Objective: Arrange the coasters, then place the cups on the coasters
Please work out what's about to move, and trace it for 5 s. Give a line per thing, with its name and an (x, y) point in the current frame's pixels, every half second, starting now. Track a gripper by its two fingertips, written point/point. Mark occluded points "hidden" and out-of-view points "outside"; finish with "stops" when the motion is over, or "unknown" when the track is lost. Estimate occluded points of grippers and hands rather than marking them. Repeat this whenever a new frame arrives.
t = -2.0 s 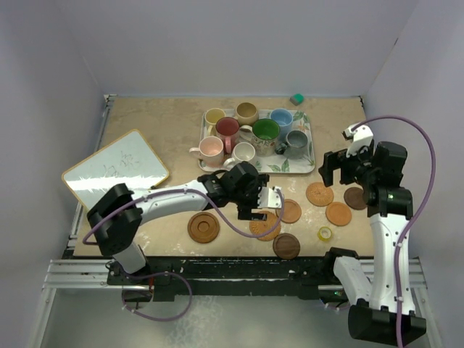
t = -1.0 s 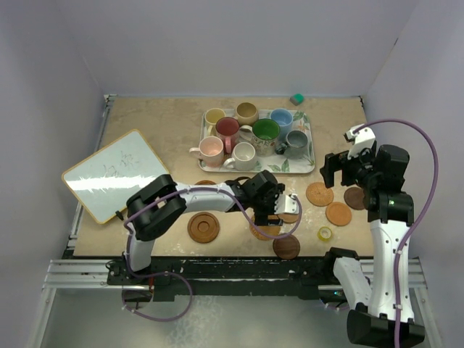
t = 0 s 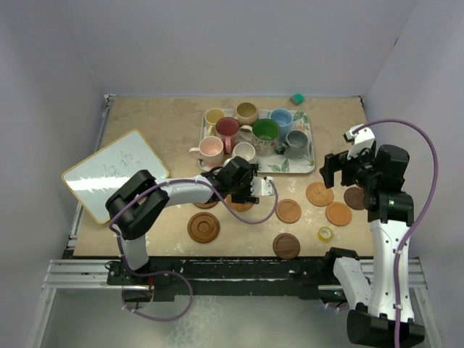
woven rattan coaster: (320, 194) (320, 194) (320, 194) (320, 194) (320, 194) (320, 194) (320, 194) (320, 194) (316, 195) (309, 197) (301, 200)
robot's left gripper: (245, 172)/(246, 193) (243, 169)/(243, 190) (242, 169)/(243, 190) (238, 153)/(242, 177) (202, 143)/(214, 168) (174, 143)/(193, 165) (167, 148)/(188, 168) (167, 149)/(188, 169) (165, 149)/(187, 169) (159, 147)/(182, 166) (157, 147)/(180, 166)
robot's right gripper: (321, 169)/(348, 159) (321, 169)/(348, 159) (321, 169)/(348, 159) (320, 173)/(345, 163) (318, 179)/(342, 168) (310, 188)/(330, 173) (315, 189)/(334, 173) (319, 190)/(336, 174) (319, 190)/(335, 174) (310, 191)/(325, 174) (298, 196)/(311, 177)

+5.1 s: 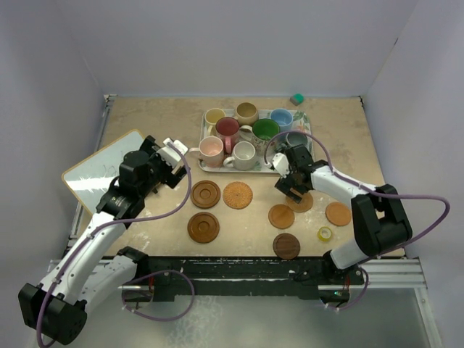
woven rattan coaster: (299, 200) (288, 202) (280, 203) (280, 203) (280, 203) (279, 204) (277, 208) (274, 212) (272, 212) (271, 212) (266, 211)
light wooden coaster: (281, 216) (273, 222) (269, 225) (269, 225) (269, 225) (268, 226) (265, 230) (262, 234) stops
robot's left gripper: (157, 147)/(180, 166) (155, 147)/(178, 165) (145, 144)/(170, 160) (139, 144)/(165, 158) stops
robot's right gripper: (296, 196)/(308, 178) (283, 199)/(292, 179) (265, 208)/(269, 187) (265, 203)/(270, 182) (283, 198)/(290, 179) (281, 202)/(287, 183) (268, 210)/(269, 190) (264, 219)/(265, 198) (285, 212)/(290, 189) (287, 217)/(291, 196) (277, 220)/(277, 202)

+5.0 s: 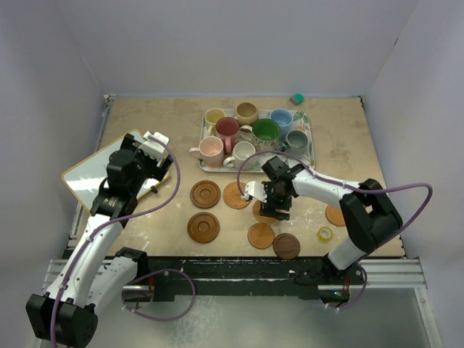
woven rattan coaster: (267, 211) (254, 215) (245, 219) (243, 220) stops
light wooden coaster: (261, 236) (260, 241) (258, 244) (257, 245) (256, 246) (256, 246) (256, 246) (256, 246) (256, 246) (257, 245) (263, 237)
robot's right gripper: (278, 219)/(279, 201) (268, 227)/(266, 209) (262, 232)/(258, 214) (256, 233)/(252, 215) (254, 228)/(251, 209) (259, 227)/(259, 206) (259, 230)/(259, 209) (261, 238)/(259, 217) (259, 241)/(257, 220) (260, 239)/(257, 219) (268, 228)/(267, 209)

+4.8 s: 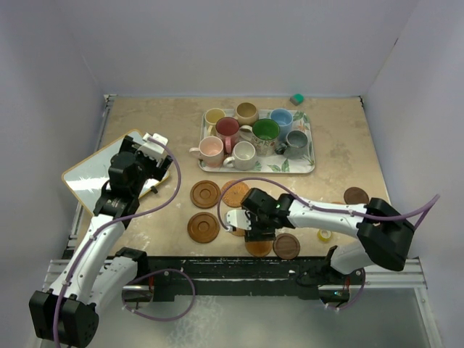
light wooden coaster: (259, 244) (267, 231) (270, 219) (272, 207) (272, 201) (270, 199) hidden hidden hidden hidden hidden
robot's right gripper: (264, 235)/(261, 216) (273, 222)/(273, 204) (276, 204)/(278, 187) (272, 194)/(276, 178) (265, 189)/(270, 174) (263, 193)/(268, 178) (271, 208)/(275, 191) (272, 211)/(275, 195) (270, 208)/(272, 192) (267, 205)/(270, 191) (267, 203)/(270, 187)

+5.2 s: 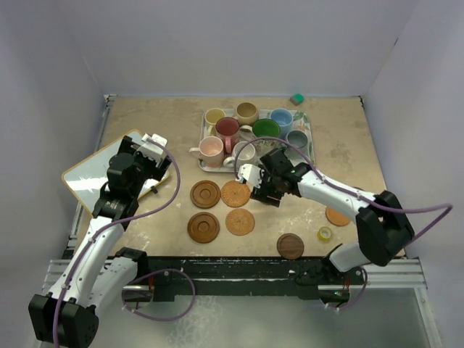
dark wooden coaster: (290, 246) (290, 246) (290, 246) (290, 246) (280, 230) (275, 222) stops
robot's right gripper: (268, 201)/(272, 183) (287, 225)/(288, 205) (288, 239)/(286, 220) (286, 235)/(285, 218) (278, 221)/(278, 206) (268, 208)/(270, 194) (275, 206)/(279, 189) (292, 202)/(299, 186) (317, 189)/(329, 177) (344, 187)/(360, 180) (353, 197)/(368, 193)

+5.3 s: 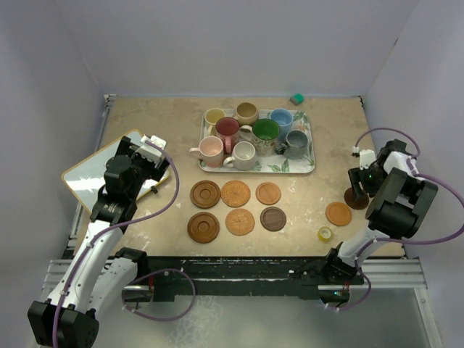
dark wooden coaster: (356, 198) (356, 198) (356, 198) (348, 199) (328, 200) (313, 200) (308, 201) (307, 201) (307, 201) (304, 200) (299, 198)
light wooden coaster: (339, 214) (339, 214) (339, 214) (335, 217) (330, 222) stops
robot's right gripper: (354, 199)/(369, 196) (354, 200)/(370, 196) (354, 202)/(368, 199) (350, 203)/(362, 199) (327, 201)/(338, 195) (307, 199)/(316, 191) (300, 196)/(309, 188) (299, 195)/(308, 186) (299, 195)/(307, 186) (296, 191)/(305, 183) (293, 187)/(301, 179)

